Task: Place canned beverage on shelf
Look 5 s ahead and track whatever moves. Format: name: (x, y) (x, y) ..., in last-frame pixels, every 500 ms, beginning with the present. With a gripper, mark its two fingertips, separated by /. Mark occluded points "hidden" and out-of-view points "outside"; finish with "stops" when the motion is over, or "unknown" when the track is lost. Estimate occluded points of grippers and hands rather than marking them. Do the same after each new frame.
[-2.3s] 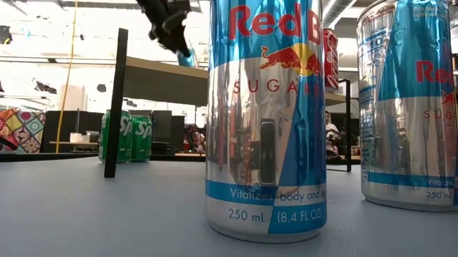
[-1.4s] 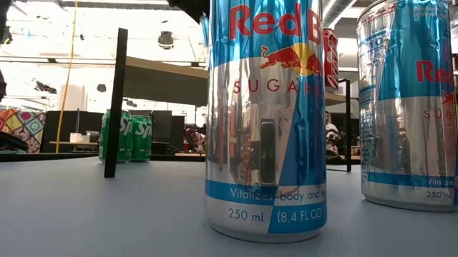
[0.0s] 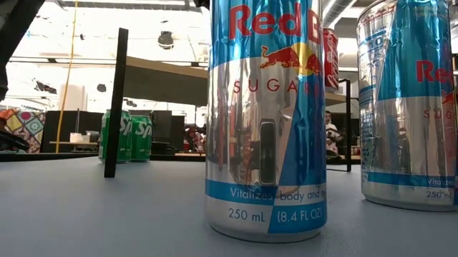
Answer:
robot's left gripper: (227, 26)/(234, 20) (229, 21)/(235, 15) (231, 19)/(237, 13) (234, 14)/(239, 8) (230, 5)/outside (232, 4)/outside (234, 2)/outside outside outside outside outside
robot's right gripper: outside outside/(244, 2) (238, 2)/(235, 14) (239, 5)/(236, 17) outside/(238, 11) outside/(236, 9) outside/(237, 6) outside/(236, 11) (240, 1)/(237, 11) (240, 2)/(238, 9) (241, 7)/(239, 15)

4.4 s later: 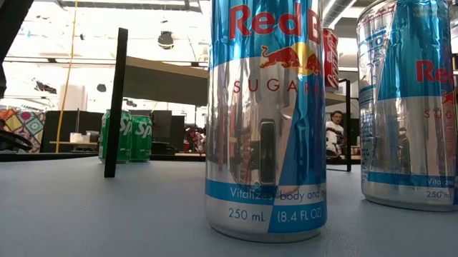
robot's left gripper: outside outside outside outside outside outside outside outside outside outside (237, 15)/(241, 3)
robot's right gripper: (240, 1)/(237, 8) (240, 9)/(239, 16) (244, 0)/(241, 9) outside outside outside outside outside outside outside outside

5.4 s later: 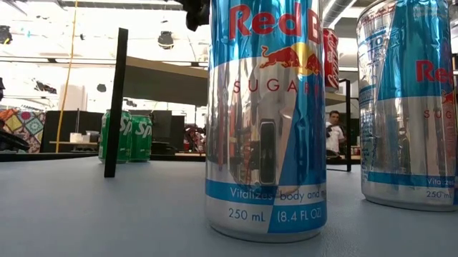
robot's left gripper: (234, 20)/(239, 9) (234, 21)/(239, 10) (234, 21)/(239, 10) (232, 22)/(236, 5) (198, 23)/(201, 4) stops
robot's right gripper: outside outside outside outside (245, 18)/(240, 20) (246, 39)/(239, 42) (245, 46)/(238, 49) (242, 55)/(236, 58) (241, 57)/(234, 60) (238, 47)/(231, 51) (252, 2)/(244, 8)

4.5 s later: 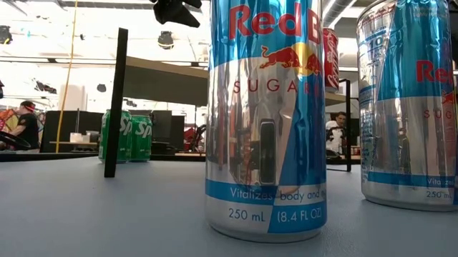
blue and silver Red Bull can: (408, 104) (408, 104) (408, 104) (408, 104) (408, 104) (408, 104) (408, 104) (408, 104) (399, 97) (365, 54) hidden
robot's left gripper: (197, 25)/(199, 7) (197, 25)/(200, 6) (197, 19)/outside (196, 9)/outside (195, 7)/outside (195, 7)/outside (195, 6)/outside (194, 4)/outside (194, 5)/outside (194, 5)/outside (193, 7)/outside
robot's right gripper: (238, 46)/(231, 50) outside/(245, 4) outside outside outside outside/(338, 1) outside/(340, 8) outside/(349, 33) (411, 35)/(360, 57) (375, 7)/(335, 27) outside

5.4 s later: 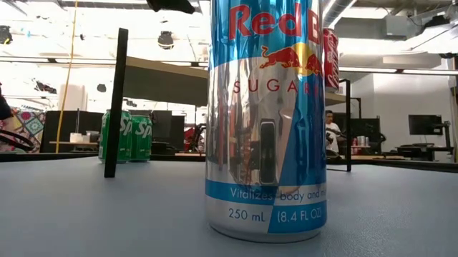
robot's left gripper: (192, 11)/outside (192, 13)/outside (191, 13)/outside (191, 13)/outside (192, 13)/outside (199, 18)/(202, 1) (223, 37)/(236, 26) (233, 53)/(239, 50) (238, 48)/(241, 45) (239, 46)/(242, 44) (242, 56)/(246, 54)
robot's right gripper: (279, 6)/(270, 11) (267, 33)/(257, 36) (267, 44)/(256, 46) (266, 26)/(256, 29) (263, 28)/(254, 33) (267, 13)/(256, 19) outside outside outside outside outside

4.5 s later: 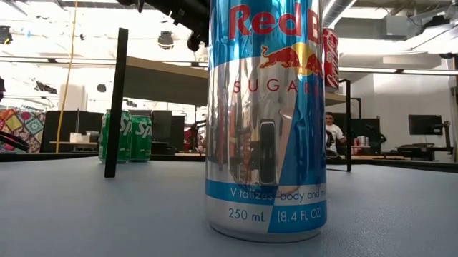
robot's left gripper: (239, 46)/(242, 44) (242, 56)/(246, 54) (222, 44)/(222, 44) (218, 61)/(218, 61) (224, 59)/(224, 59) (226, 58)/(226, 58) (228, 59)/(228, 59) (229, 61)/(229, 61) (227, 73)/(227, 73) (235, 71)/(235, 71) (236, 71)/(236, 71)

